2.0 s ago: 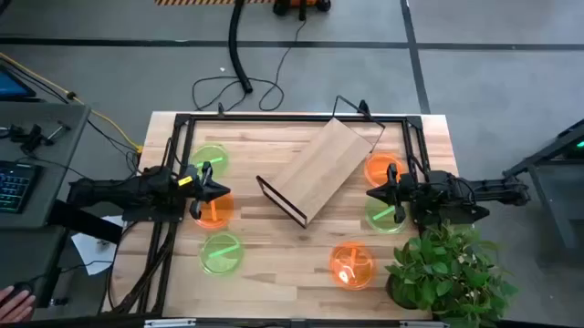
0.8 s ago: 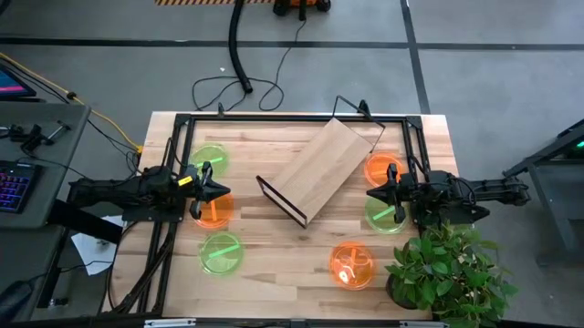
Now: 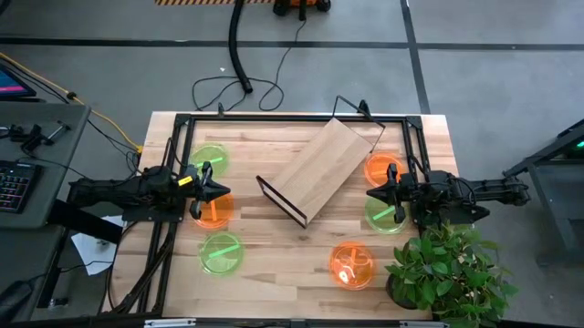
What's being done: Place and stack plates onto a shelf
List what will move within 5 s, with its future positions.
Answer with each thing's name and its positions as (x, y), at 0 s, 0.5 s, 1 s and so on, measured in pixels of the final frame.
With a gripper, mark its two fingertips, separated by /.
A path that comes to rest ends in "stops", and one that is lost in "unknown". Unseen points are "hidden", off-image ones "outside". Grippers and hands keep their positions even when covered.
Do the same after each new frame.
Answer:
robot's right gripper: (367, 193)/(367, 193) (367, 193)/(367, 193) (367, 193)/(367, 193) (367, 193)/(367, 193) (368, 191)/(368, 191) (395, 142)/(395, 142) (380, 134)/(380, 134) (391, 143)/(391, 143) (392, 153)/(392, 153) (394, 161)/(394, 161) (398, 166)/(399, 166)

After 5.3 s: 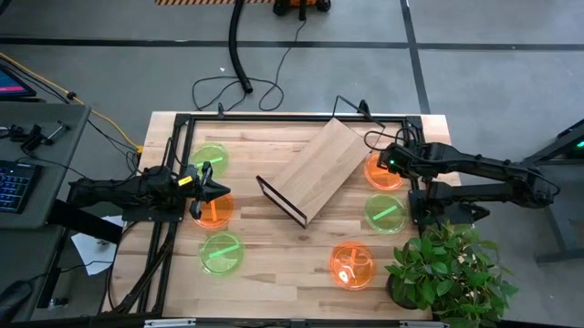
orange plastic plate: (384, 170) (384, 170) (384, 170) (384, 171) (384, 171) (381, 172) (379, 173) (375, 177) (372, 184) (366, 187) (363, 189)
robot's right gripper: (393, 168)/(399, 170) (391, 175)/(399, 178) (392, 184)/(399, 188) (395, 185)/(401, 190) (391, 183)/(397, 188) (392, 184)/(397, 189) (394, 187)/(395, 188) (397, 187)/(397, 187) (393, 189)/(393, 189) (390, 193)/(390, 193) (390, 195)/(390, 195)

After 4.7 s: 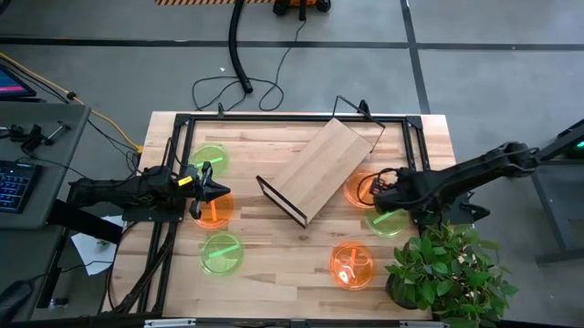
orange plastic plate: (363, 189) (363, 189) (363, 189) (362, 187) (360, 189) (358, 192) (356, 196) (354, 200) stops
green plastic plate: (386, 217) (386, 217) (386, 217) (386, 217) (387, 230) (387, 236) stops
robot's right gripper: (390, 195)/(390, 195) (389, 192)/(390, 193) (382, 187)/(391, 191) (380, 188)/(388, 191) (376, 187)/(384, 190) (376, 191)/(381, 193) (381, 199)/(381, 199) (379, 205)/(379, 205) (380, 193)/(381, 194) (374, 194)/(381, 195) (369, 197)/(376, 198)

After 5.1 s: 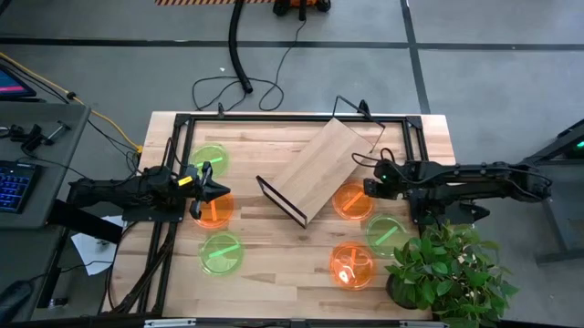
orange plastic plate: (353, 201) (354, 201) (352, 205) (346, 216) (346, 216) (346, 216) (345, 216) (344, 221) (346, 232) (331, 210) (339, 149)
orange plastic plate: (352, 265) (352, 265) (352, 265) (352, 265) (352, 265) (352, 265) (352, 265) (352, 267) (354, 277) stops
robot's right gripper: (369, 197)/(375, 198) (369, 198)/(376, 198) (374, 203)/(374, 203) (370, 214)/(370, 214) (366, 206)/(368, 206) (362, 201)/(368, 200) (357, 213)/(364, 211) (363, 213)/(363, 213) (364, 222)/(364, 222) (352, 212)/(352, 212) (351, 156)/(351, 156)

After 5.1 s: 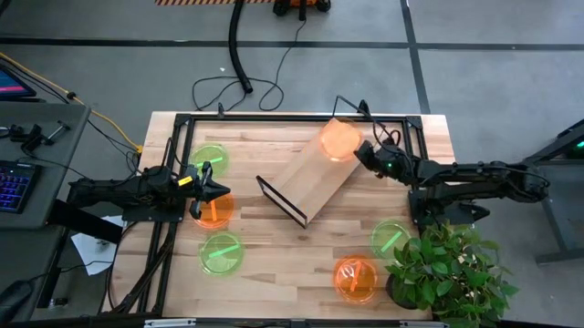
robot's right gripper: (354, 154)/(354, 154) (357, 153)/(357, 153) (356, 154)/(356, 154) (354, 152)/(357, 156) (354, 147)/(359, 152) (350, 147)/(352, 148) (344, 145)/(344, 145) (344, 150)/(344, 150) (341, 155)/(341, 155) (344, 154)/(344, 154) (361, 207)/(361, 207)

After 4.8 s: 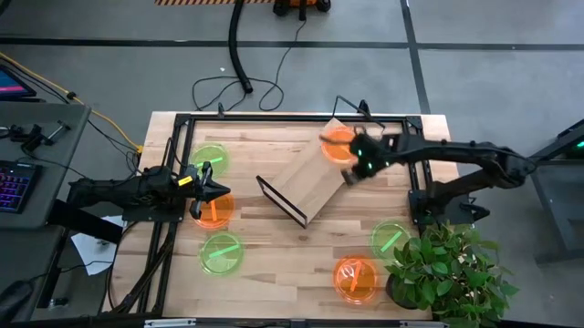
green plastic plate: (391, 241) (392, 242) (386, 240) (362, 226) (360, 226) (360, 226) (359, 226) (361, 226) (356, 229) (347, 208) (327, 186)
robot's right gripper: (354, 177)/(354, 177) (391, 240)/(391, 240) (381, 236)/(381, 236) (352, 218)/(352, 218) (380, 218)/(380, 218) (386, 225)/(392, 223) (373, 225)/(383, 224) (380, 224)/(381, 224) (376, 223)/(376, 223) (370, 207)/(370, 207) (348, 185)/(348, 185)

